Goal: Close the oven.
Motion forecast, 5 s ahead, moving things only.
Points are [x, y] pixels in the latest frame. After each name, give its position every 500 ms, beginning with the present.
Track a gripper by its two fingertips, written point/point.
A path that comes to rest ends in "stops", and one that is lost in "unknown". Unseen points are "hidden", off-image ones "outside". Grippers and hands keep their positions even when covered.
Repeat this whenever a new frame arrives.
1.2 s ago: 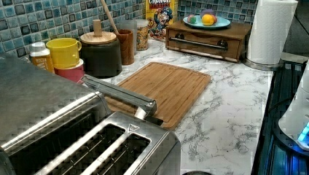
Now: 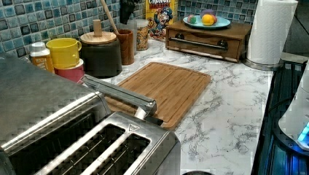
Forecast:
toaster oven door: [107, 112] [107, 112] [107, 112] [107, 112] [107, 112] [107, 112] [107, 112] [107, 111] [105, 108] [100, 101] [95, 94]
black robot gripper: [123, 23]/[125, 24] [132, 46]/[135, 47] [138, 67]/[141, 68] [138, 80]/[140, 81] [130, 85]/[133, 87] [125, 99]/[128, 101] [125, 100]/[128, 102] [126, 101]/[129, 103] [121, 98]/[124, 100] [108, 89]/[111, 90] [95, 79]/[99, 81]

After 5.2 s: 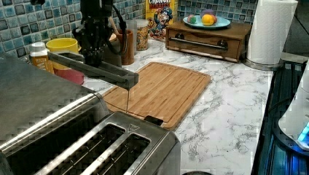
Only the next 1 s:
toaster oven door: [93, 91] [80, 95] [77, 96]
black robot gripper: [90, 75]/[94, 77] [51, 66]/[55, 67] [37, 60]/[41, 62]

